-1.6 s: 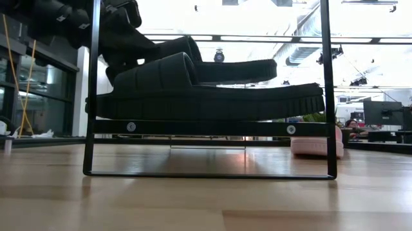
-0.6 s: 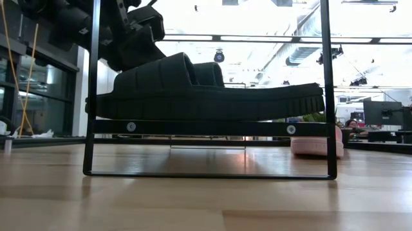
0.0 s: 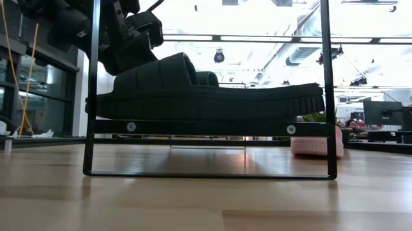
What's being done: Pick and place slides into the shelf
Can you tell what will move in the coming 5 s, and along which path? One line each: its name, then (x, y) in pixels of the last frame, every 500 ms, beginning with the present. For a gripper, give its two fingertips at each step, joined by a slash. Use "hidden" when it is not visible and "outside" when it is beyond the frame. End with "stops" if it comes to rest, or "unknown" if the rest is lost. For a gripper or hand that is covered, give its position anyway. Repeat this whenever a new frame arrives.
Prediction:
black slide sandal: (204, 101) (201, 102) (198, 103) (196, 105) stops
robot's left gripper: (176, 78)/(176, 78) (173, 80)/(173, 80) (171, 83)/(171, 83) (169, 90)/(169, 76) (166, 88)/(165, 71) (164, 93)/(161, 73) (159, 80)/(154, 54) (149, 73)/(143, 49) (150, 25)/outside outside outside

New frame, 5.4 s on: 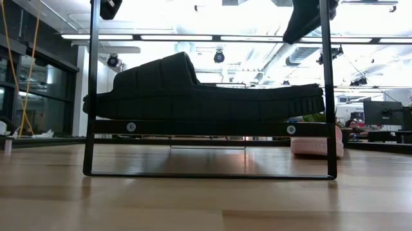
robot's right gripper: (284, 42)/(288, 44) (283, 69)/(287, 67) (291, 89)/(292, 84) (290, 94)/(293, 90) (289, 94)/(291, 90) (300, 106)/(302, 101) (315, 131)/(316, 127) (304, 130)/(306, 125) (302, 129)/(304, 124) (309, 129)/(312, 124) (314, 127)/(317, 121)

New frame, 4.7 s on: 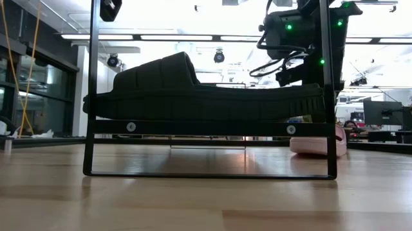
pink slide sandal: (318, 140) (319, 139) (320, 139) (320, 139) (320, 138) (320, 130) (318, 118) (314, 101) (300, 69) (282, 45) (271, 41)
robot's left gripper: outside outside outside outside outside outside outside (149, 9)/outside (157, 17)/outside (158, 9)/outside outside
robot's right gripper: (316, 128)/(319, 123) (318, 130)/(321, 124) (327, 141)/(330, 134) (323, 141)/(326, 135) (327, 138)/(327, 138) (331, 137)/(331, 137) (338, 135)/(338, 135) (319, 106)/(319, 106) (303, 82)/(303, 82) (288, 65)/(288, 65) (280, 64)/(280, 64)

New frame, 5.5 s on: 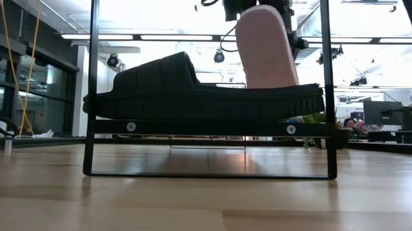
pink slide sandal: (268, 58) (233, 31) (224, 44) (223, 47) (220, 46) (220, 44) (224, 44) (225, 42) (226, 39) (225, 37) (218, 33)
robot's right gripper: (282, 85)/(282, 85) (247, 53)/(247, 53) (240, 70)/(240, 70) (238, 72)/(238, 72) (237, 72)/(237, 72) (234, 71)/(234, 71) (240, 70)/(240, 70) (240, 67)/(240, 67) (240, 65)/(240, 65) stops

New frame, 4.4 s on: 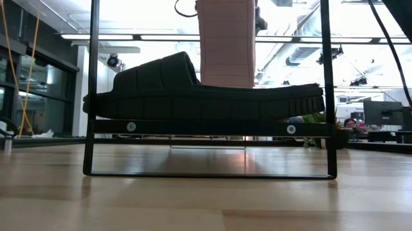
pink slide sandal: (227, 37) (219, 34) (212, 30) (205, 27) (190, 18) (185, 16) (181, 16) (174, 21) (168, 14) (137, 3) hidden
robot's left gripper: outside outside outside outside outside outside outside (169, 13)/(167, 16) (162, 11)/(159, 15) outside outside
robot's right gripper: (238, 65)/(238, 65) (239, 64)/(239, 64) (231, 62)/(231, 62) (206, 50)/(206, 50) (196, 37)/(196, 37) (192, 34)/(192, 34) (192, 33)/(192, 33) (190, 24)/(193, 30) outside outside outside

